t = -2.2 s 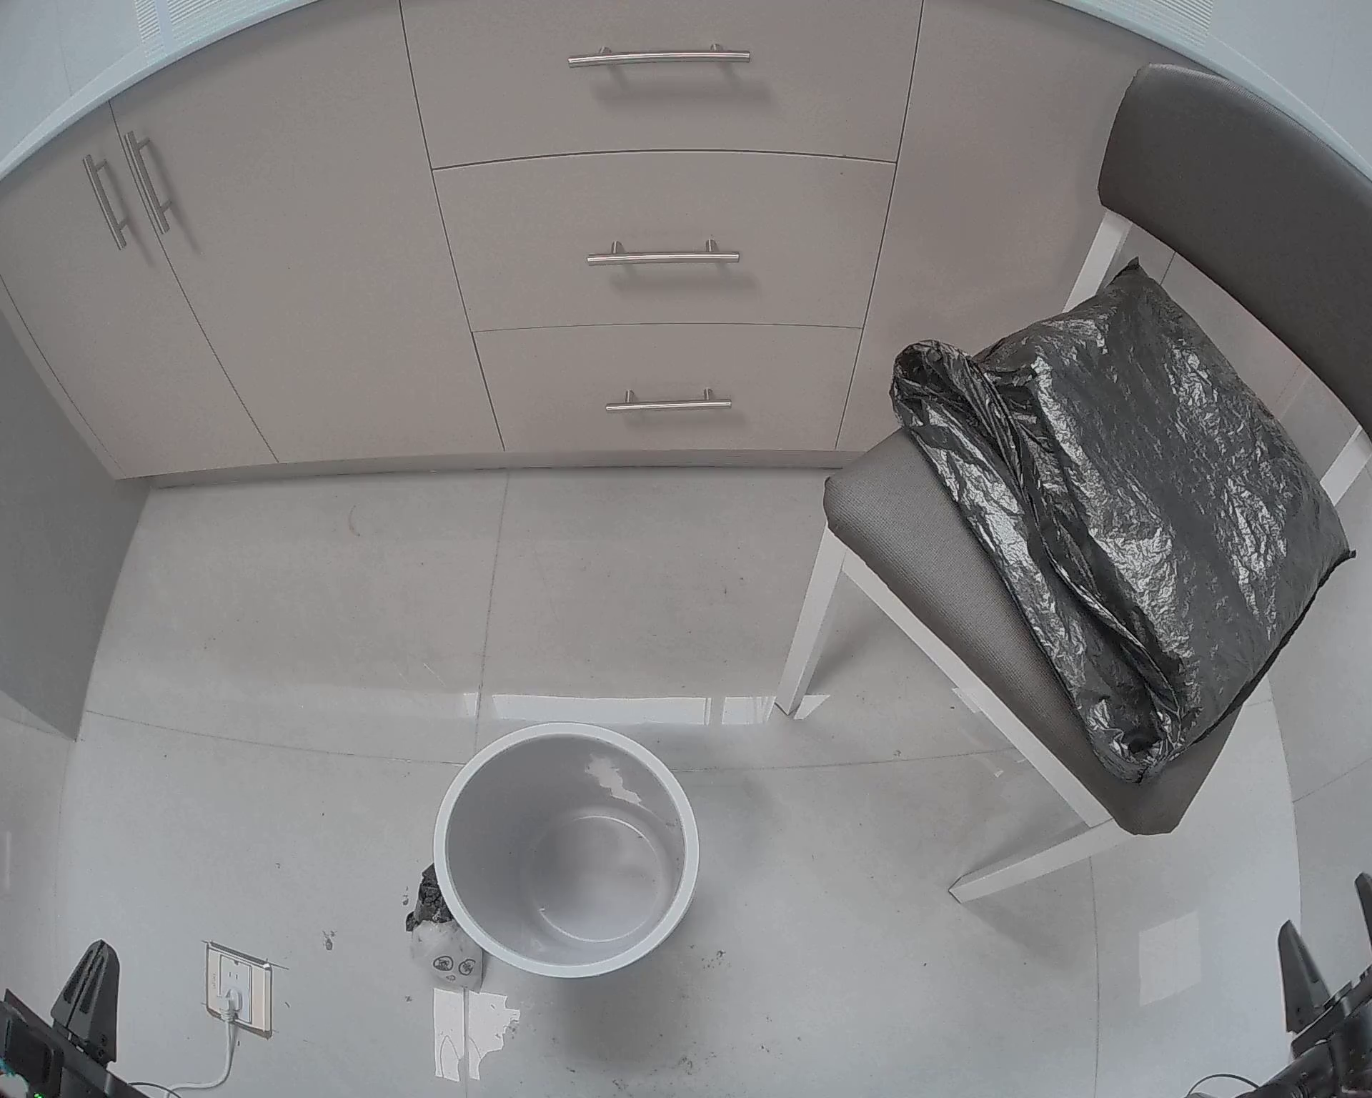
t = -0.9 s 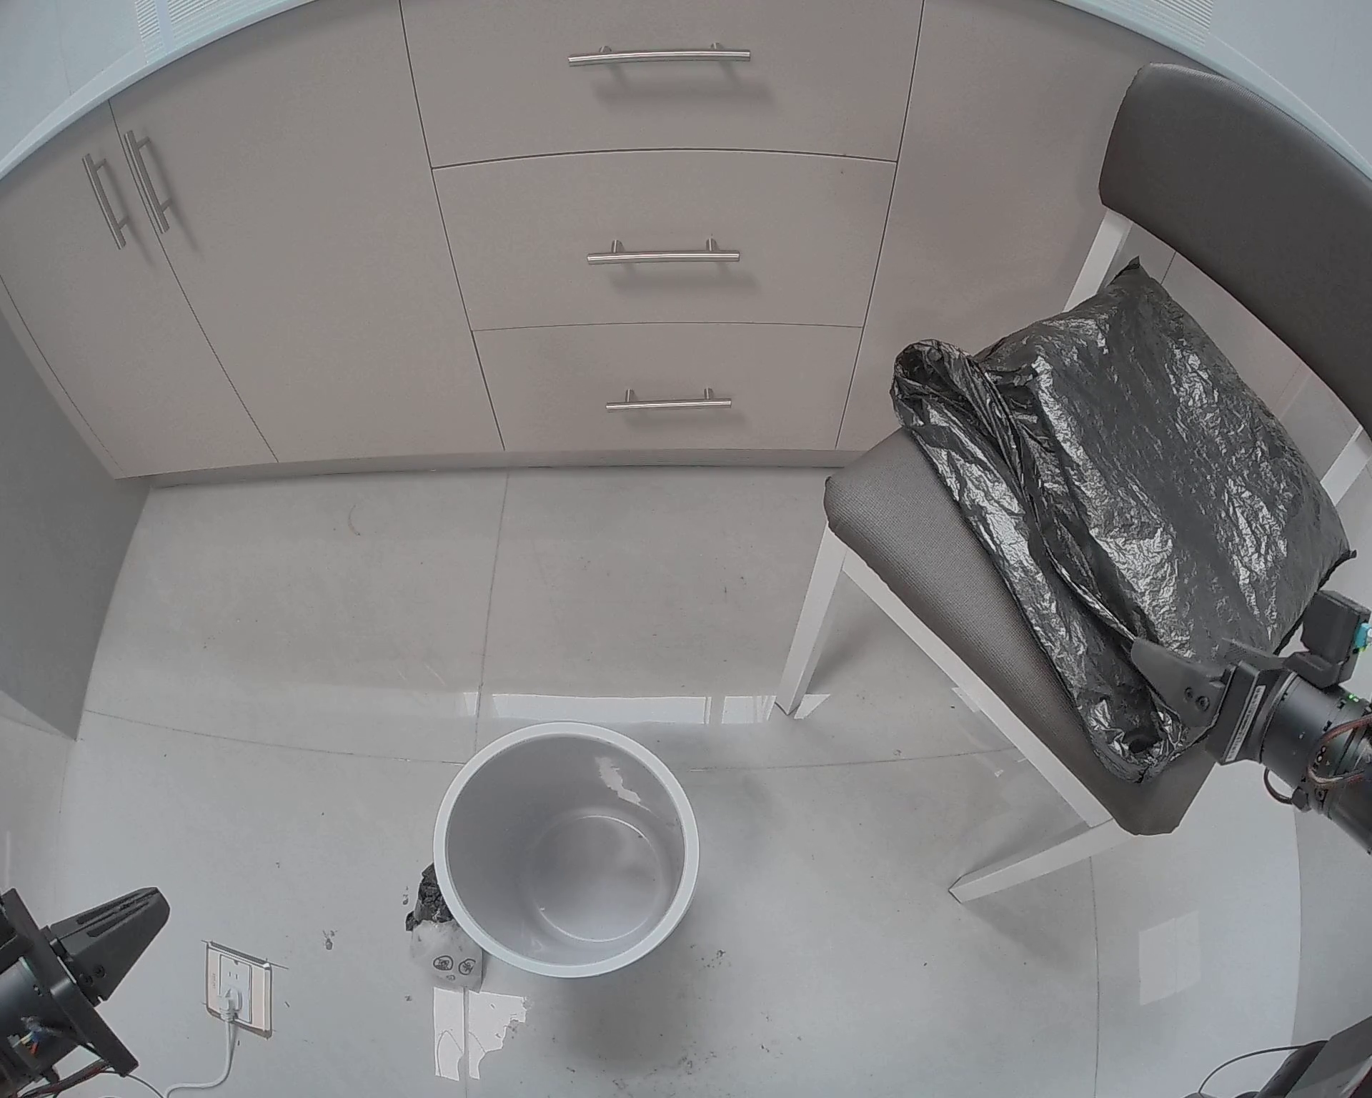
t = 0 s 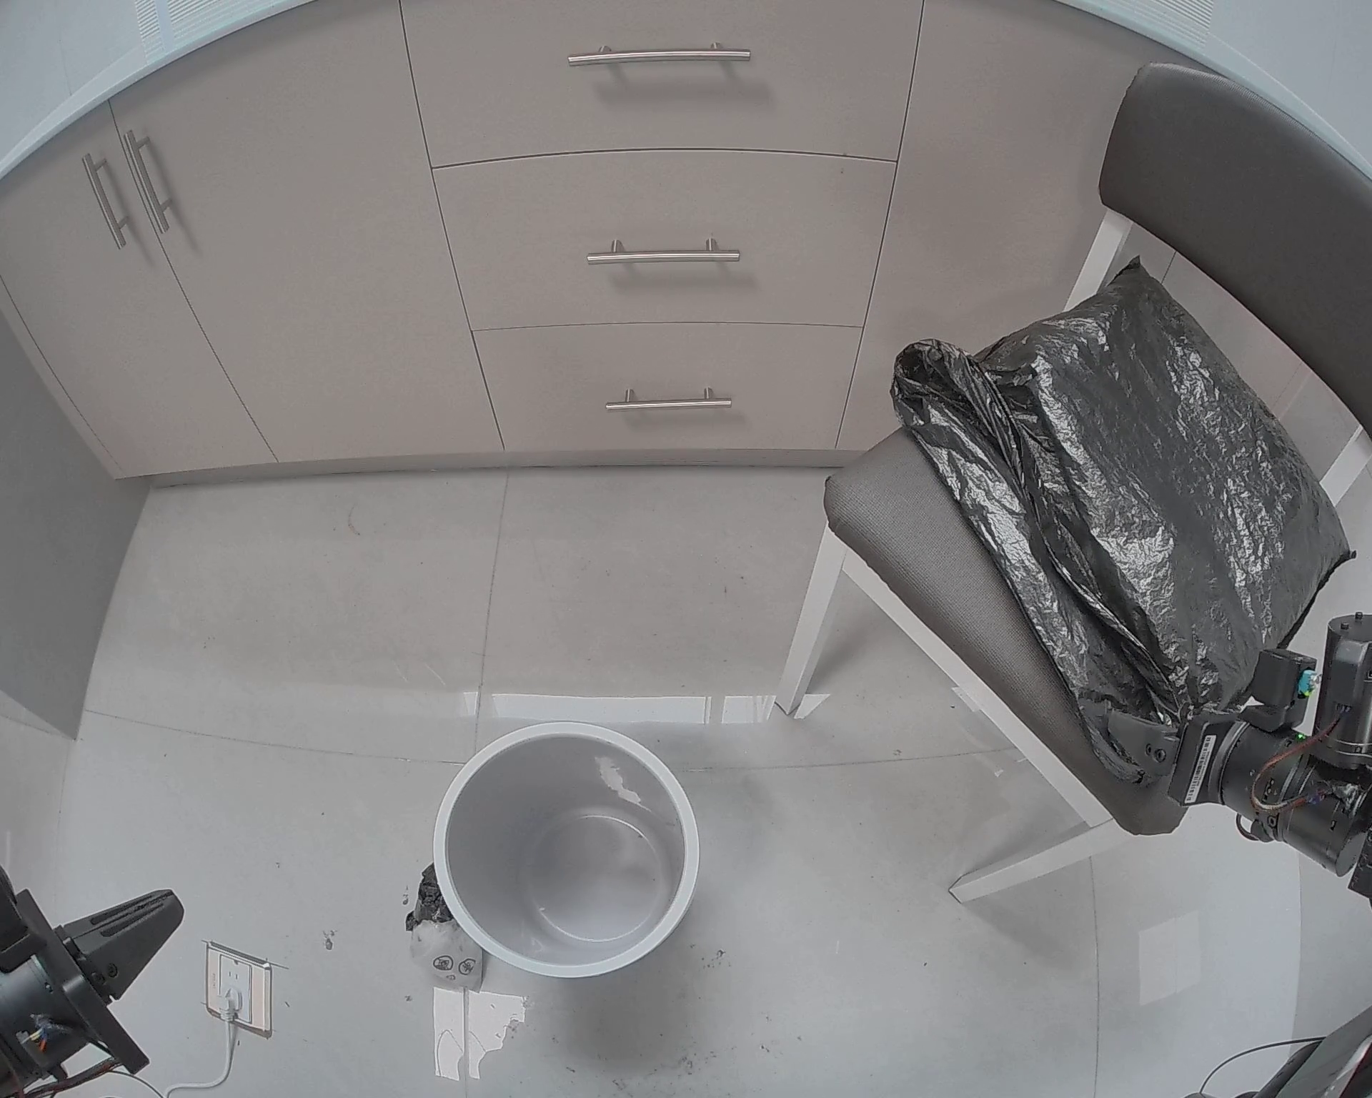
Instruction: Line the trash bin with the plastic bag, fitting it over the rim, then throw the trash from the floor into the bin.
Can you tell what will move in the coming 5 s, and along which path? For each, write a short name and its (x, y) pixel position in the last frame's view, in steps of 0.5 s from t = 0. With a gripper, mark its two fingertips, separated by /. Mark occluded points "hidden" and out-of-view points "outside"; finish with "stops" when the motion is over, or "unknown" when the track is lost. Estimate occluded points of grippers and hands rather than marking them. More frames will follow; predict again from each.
black plastic bag: (1128, 510) (1128, 510) (1127, 507) (1125, 487) (1116, 463) (1114, 464) (1142, 468) (1173, 474) (1194, 497) (1205, 534) (1218, 572)
robot's left gripper: (173, 898)/(177, 901) (170, 895)/(173, 898) (168, 894)/(172, 897) (166, 892)/(169, 894) (164, 891)/(167, 893) (178, 897)/(181, 899) (212, 856)/(213, 857) (312, 687)/(318, 670) (505, 698)/(579, 611) (710, 602)/(797, 479) (815, 627)/(909, 527)
robot's right gripper: (1114, 718)/(1201, 715) (1120, 705)/(1208, 705) (1145, 707)/(1171, 707) (1164, 644)/(1168, 645) (1134, 590)/(1136, 593) (1113, 542)/(1112, 546) (1181, 448)/(1179, 454) (1252, 323)/(1249, 331) (1311, 295)/(1306, 302) outside outside

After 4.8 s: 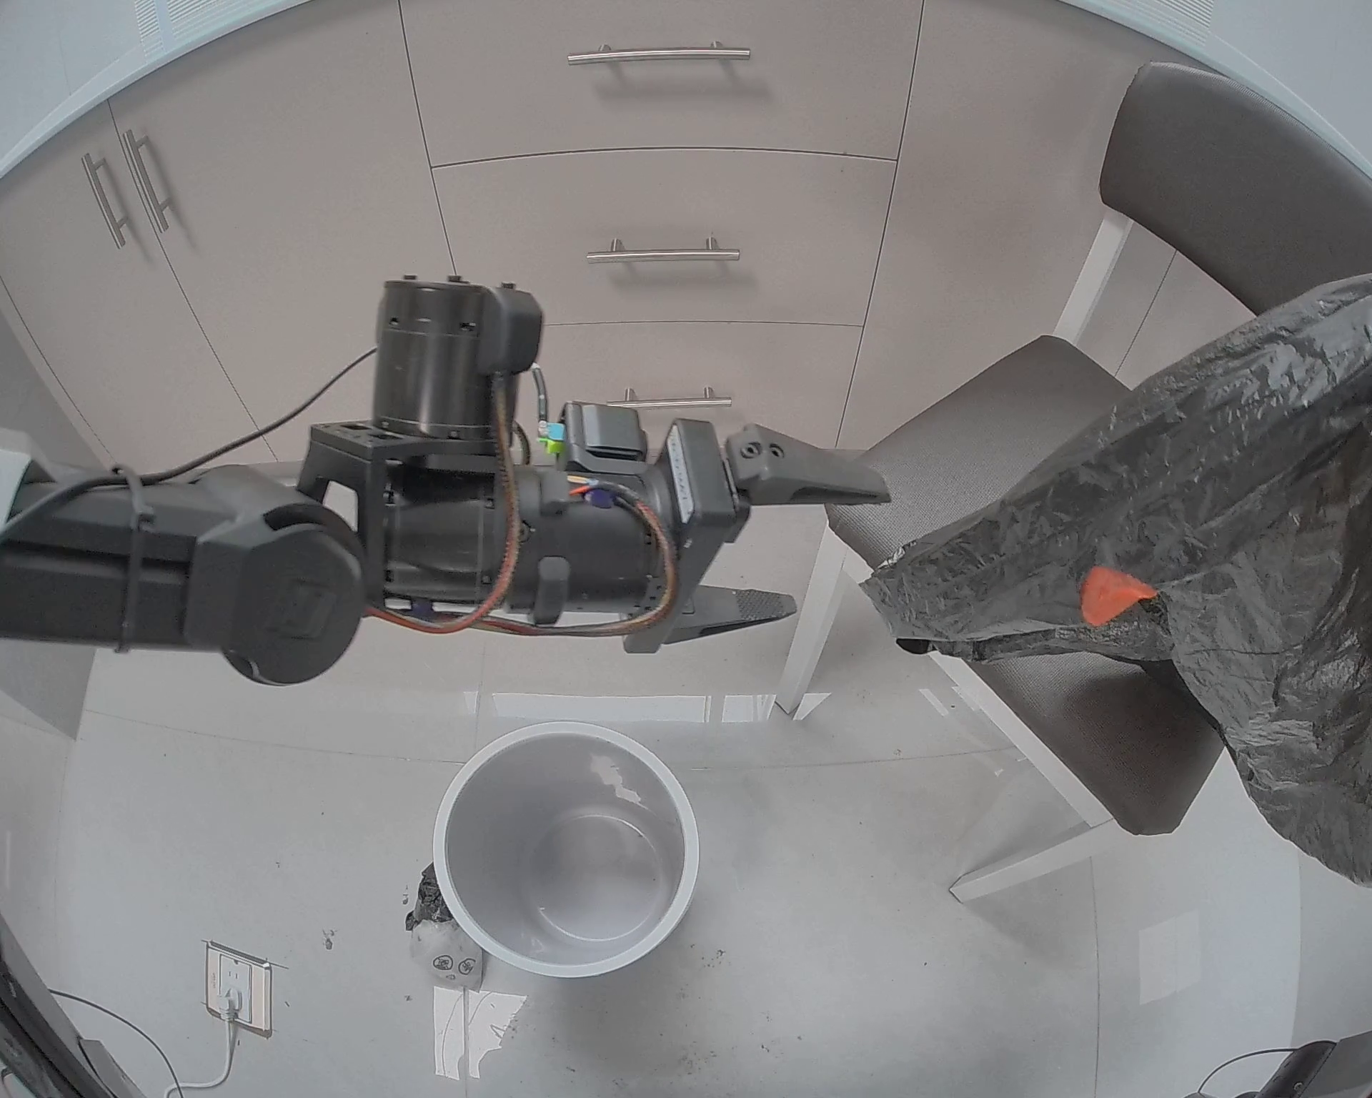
black plastic bag: (1209, 558) (1230, 596) (1250, 644) (1263, 689) (1268, 719) (1268, 713) (1266, 699) (1265, 673) (1260, 621) (1257, 600) (1269, 600)
robot's left gripper: (791, 608)/(883, 499) (839, 657)/(936, 566) (920, 715)/(1028, 636) (921, 804)/(1041, 735) (979, 880)/(1115, 827) (977, 932)/(1116, 889) (975, 861)/(1102, 814) (992, 889)/(1120, 845) (959, 771)/(1091, 708) (953, 822)/(1087, 770) (967, 797)/(1092, 752)

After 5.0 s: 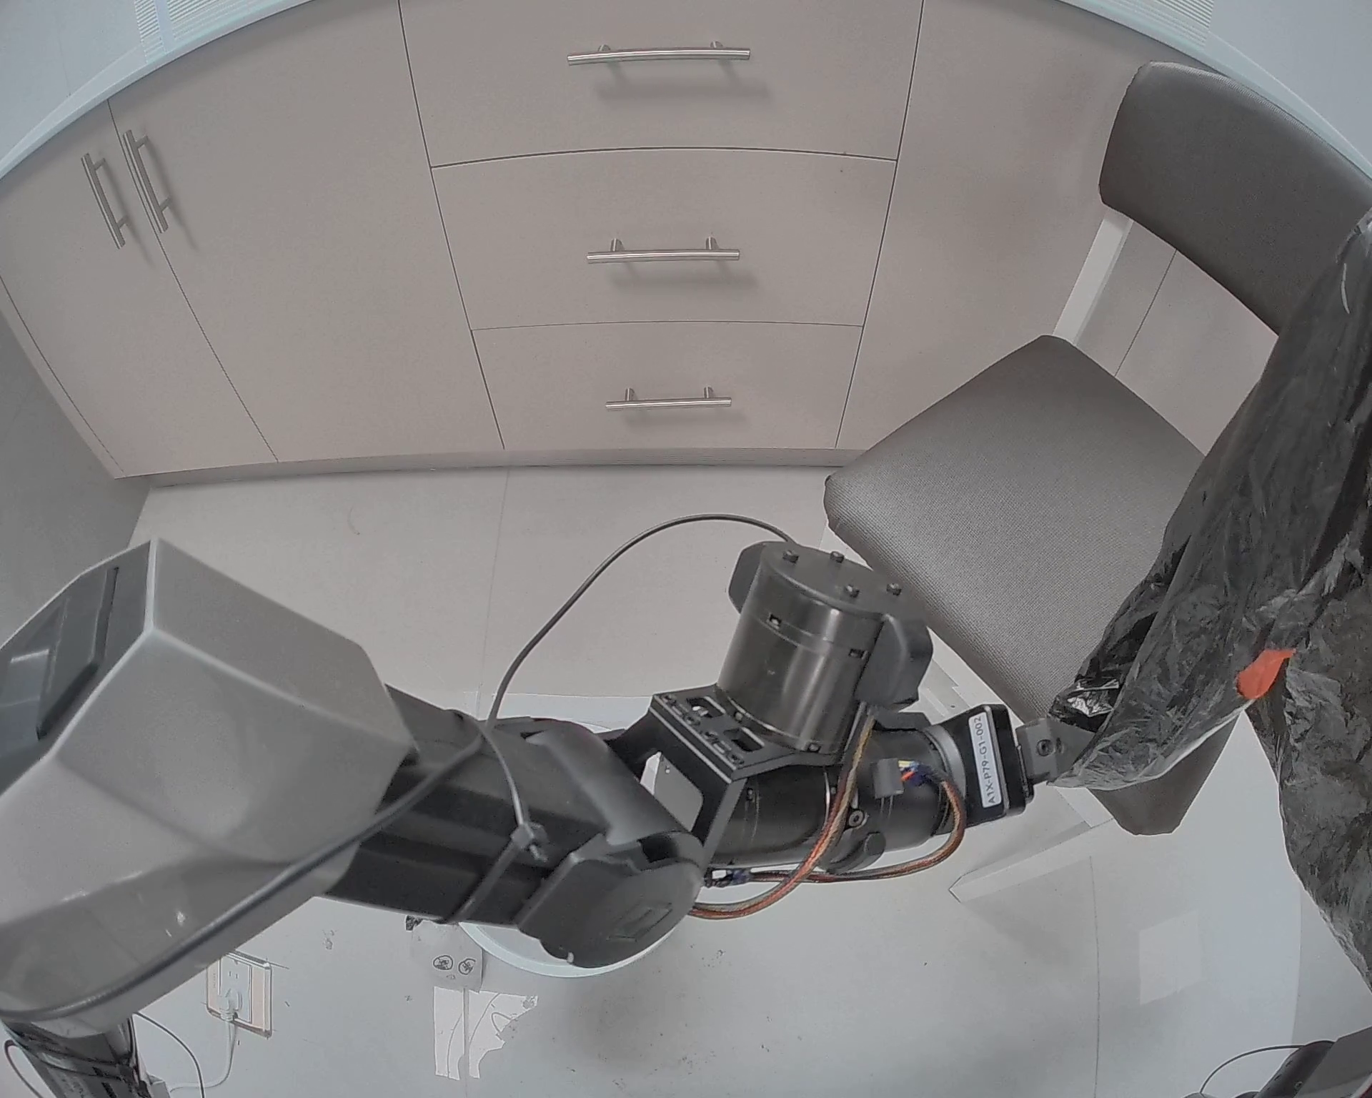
black plastic bag: (1269, 600) (1273, 575) (1273, 570) (1269, 590) (1181, 568) (968, 532) (803, 660) (674, 769) (616, 801) (590, 834) (576, 869)
robot's left gripper: (967, 797)/(1092, 752) (1006, 712)/(1118, 644) (1030, 698)/(1132, 623) (1068, 661)/(1073, 658) (991, 536)/(996, 530) (672, 340)/(675, 329) (475, 526)/(476, 517) (447, 649)/(448, 643) (498, 707)/(500, 701) (462, 703)/(464, 697) (471, 756)/(473, 751)
robot's right gripper: outside outside outside outside outside (1335, 227)/(1329, 234) (1142, 404)/(1136, 410) (815, 554)/(817, 557) (720, 659)/(723, 660) (619, 746)/(623, 746) (621, 823)/(626, 823)

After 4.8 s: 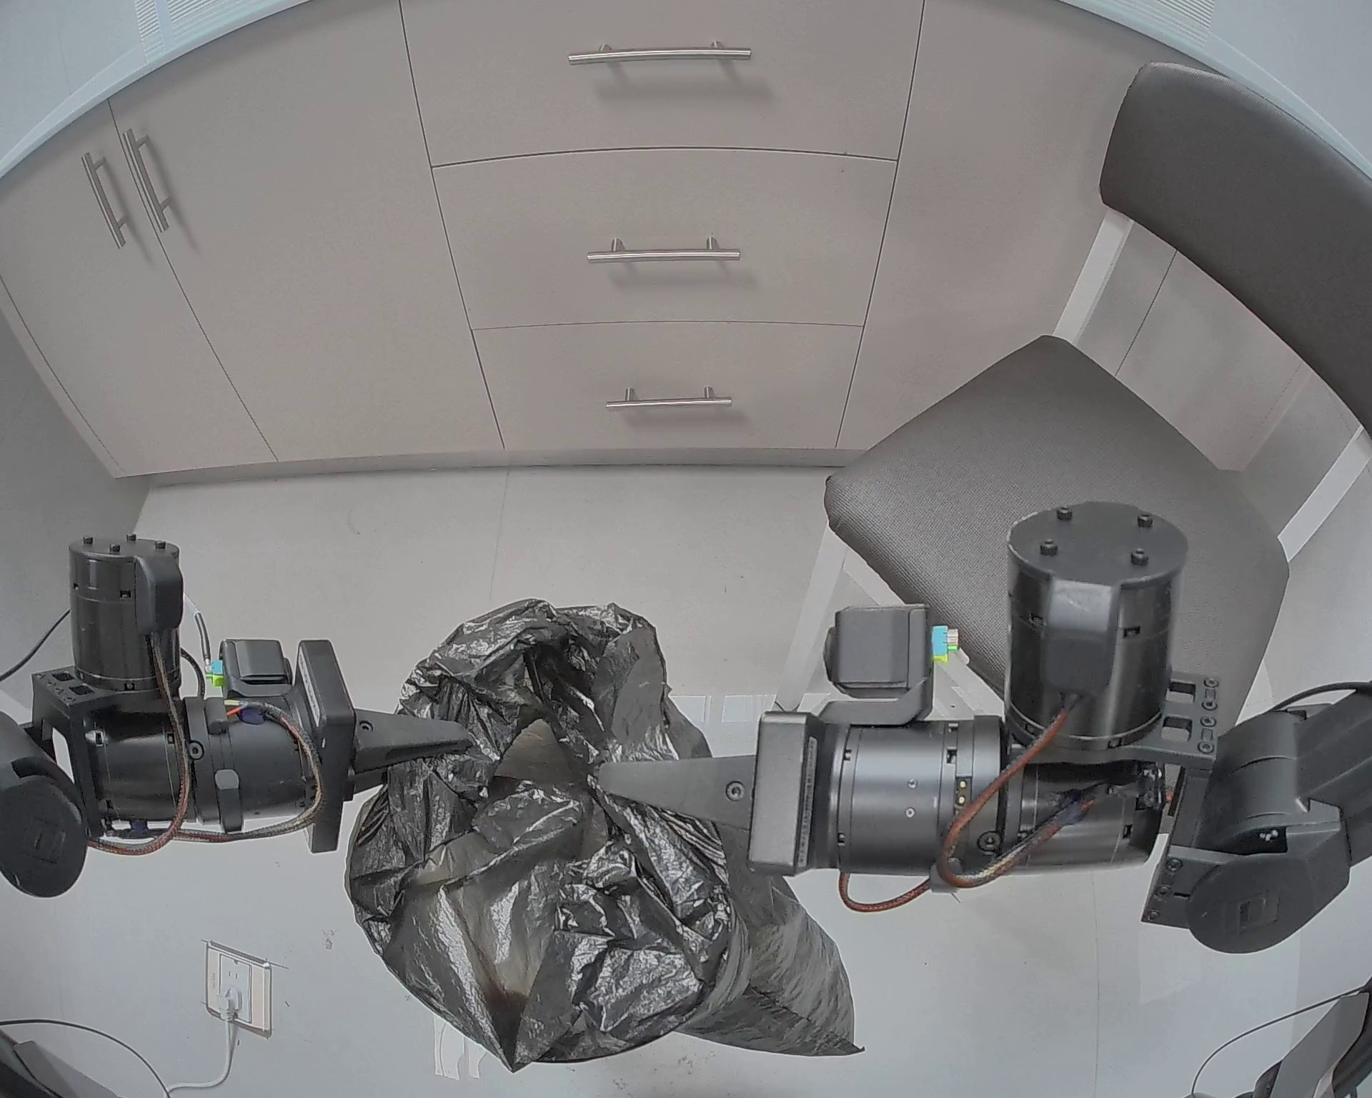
black plastic bag: (575, 847) (579, 901) (565, 934) (549, 964) (536, 980) (538, 959) (545, 901) (564, 888) (572, 864) (580, 856) (586, 858)
robot's left gripper: (464, 742)/(466, 737) (456, 782)/(457, 776) (442, 838)/(443, 832) (436, 884)/(438, 879) (429, 907)/(430, 902) (417, 868)/(419, 863) (428, 766)/(430, 762) (446, 758)/(448, 754) (434, 738)/(436, 735) (443, 734)/(445, 731) (449, 744)/(452, 742)
robot's right gripper: (603, 782)/(608, 783) (622, 864)/(627, 863) (599, 949)/(605, 947) (577, 1001)/(583, 999) (569, 1024)/(574, 1022) (551, 969)/(556, 968) (541, 857)/(546, 857) (562, 791)/(567, 791) (580, 747)/(585, 747) (583, 748)/(588, 747) (591, 757)/(596, 756)

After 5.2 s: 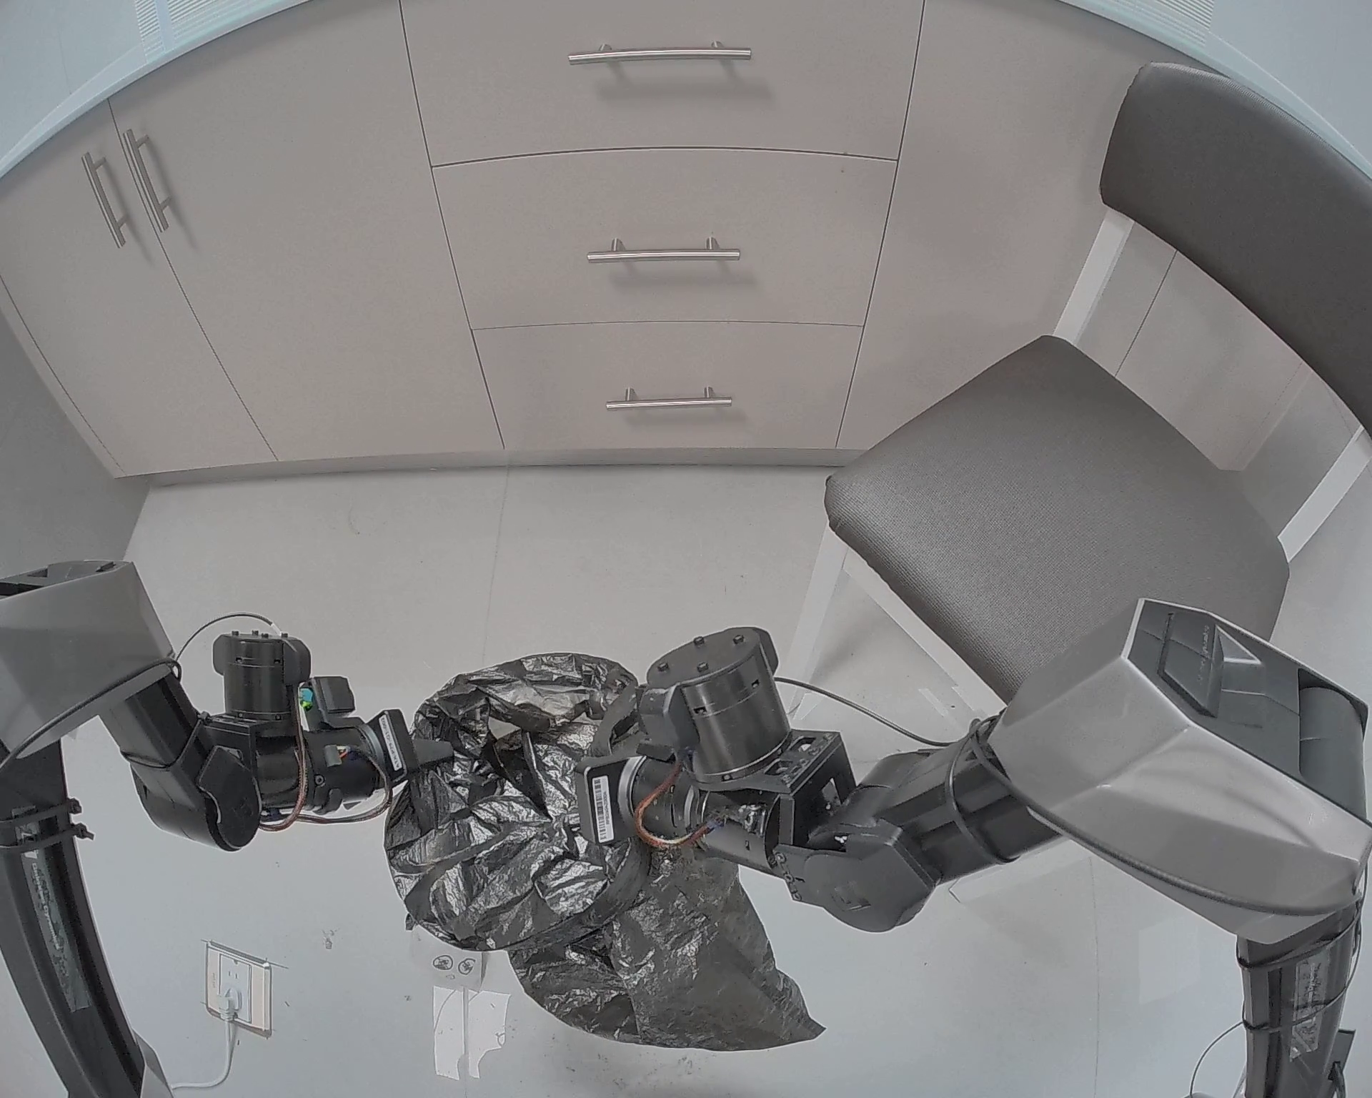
robot's left gripper: (448, 753)/(451, 751) (451, 768)/(454, 767) (452, 774)/(455, 773) (452, 776)/(456, 775) (406, 782)/(467, 752) (372, 763)/(445, 732) (375, 803)/(451, 774) (389, 789)/(472, 786) (424, 827)/(491, 896) (457, 885)/(511, 972) (478, 861)/(527, 954)
robot's right gripper: (588, 768)/(594, 767) (596, 777)/(601, 775) (598, 779)/(603, 777) (597, 782)/(602, 780) (598, 786)/(603, 784) stops

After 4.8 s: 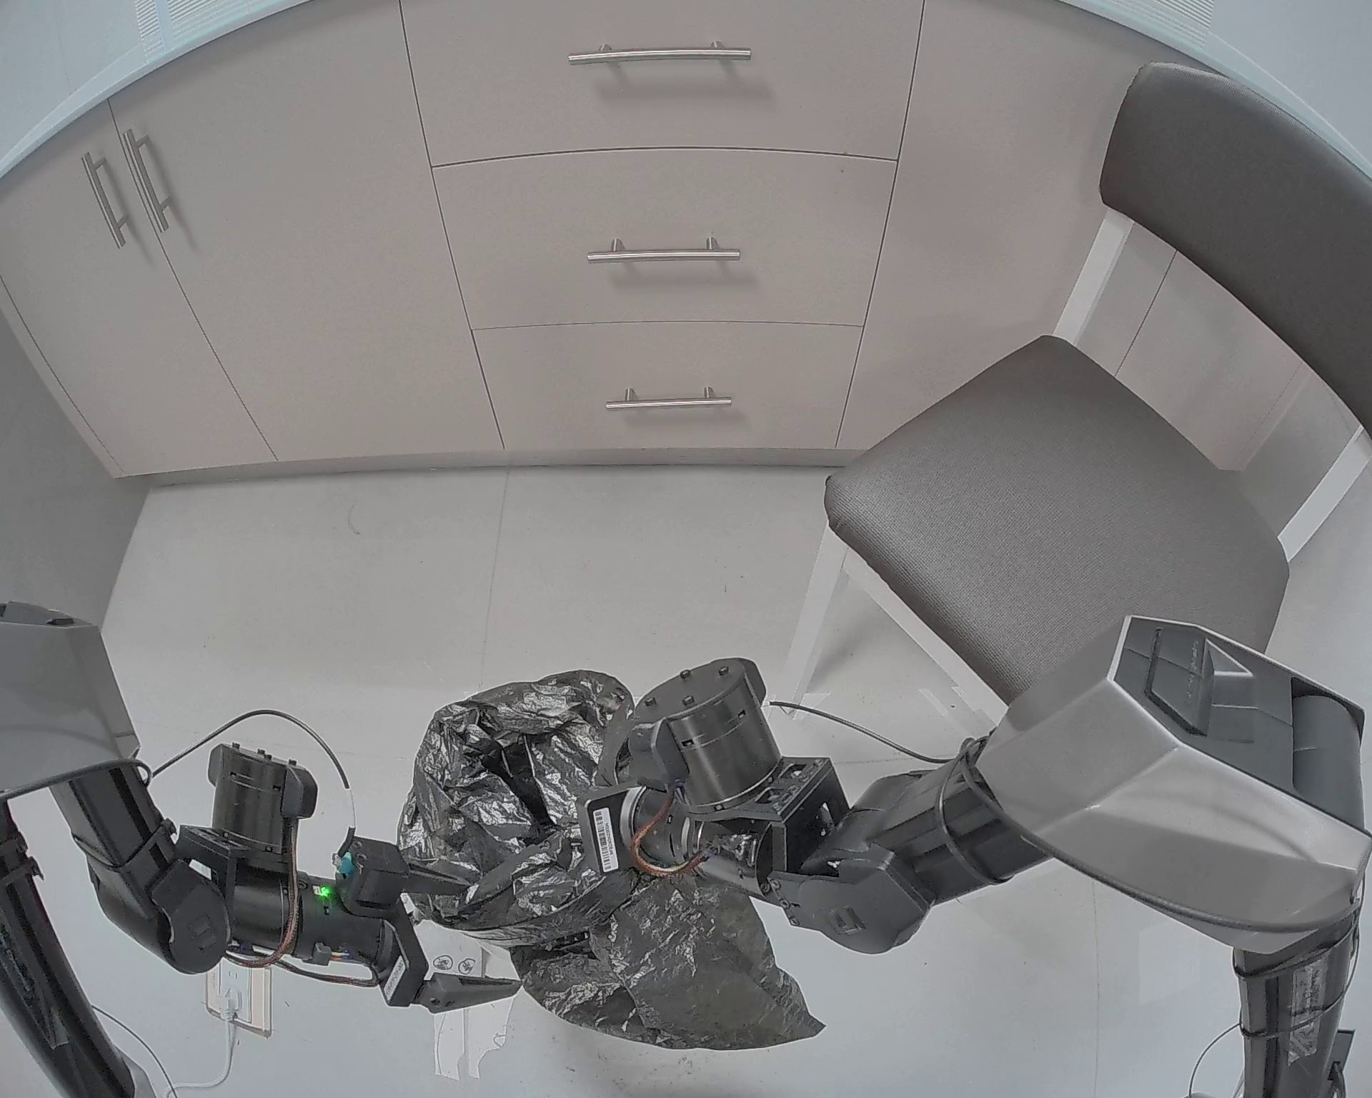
black plastic bag: (594, 862) (594, 862) (597, 862) (600, 862) (605, 867) (611, 872) (615, 869) (615, 862) (600, 862) (584, 853) (568, 844)
robot's left gripper: (468, 891)/(516, 984) (490, 857)/(538, 949) (500, 864)/(549, 948) (529, 903)/(531, 906) (534, 882)/(537, 885) (532, 859)/(534, 862) (527, 825)/(530, 827) (538, 801)/(541, 803) stops
robot's right gripper: (598, 796)/(603, 795) (597, 796)/(602, 794) (599, 793)/(604, 791) (600, 792)/(606, 791) (581, 809)/(648, 787) (599, 833)/(715, 791) (657, 901)/(767, 846) (652, 930)/(757, 872) (633, 966)/(734, 903) (662, 940)/(676, 930) (605, 916)/(609, 913)

